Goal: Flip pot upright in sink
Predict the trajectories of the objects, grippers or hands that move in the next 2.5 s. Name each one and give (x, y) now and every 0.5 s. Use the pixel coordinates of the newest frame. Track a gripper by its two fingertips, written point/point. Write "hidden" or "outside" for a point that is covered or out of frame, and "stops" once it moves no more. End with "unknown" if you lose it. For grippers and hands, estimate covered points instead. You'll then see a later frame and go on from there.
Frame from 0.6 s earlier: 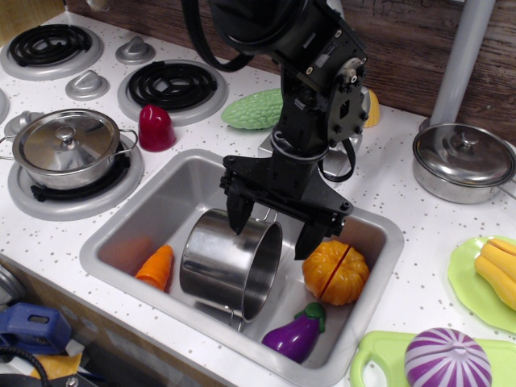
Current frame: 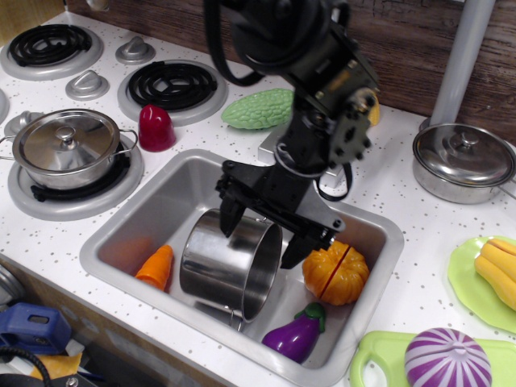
tall steel pot: (231, 264) (231, 264) (231, 264) (230, 263) (221, 255) (268, 277)
orange toy carrot: (156, 269) (156, 269) (156, 269) (158, 270) (166, 274) (168, 273)
black robot gripper: (227, 236)/(285, 268) (218, 230)/(267, 271) (216, 224)/(257, 269) (218, 232)/(249, 257) (201, 220)/(223, 235) (226, 238)/(239, 244)

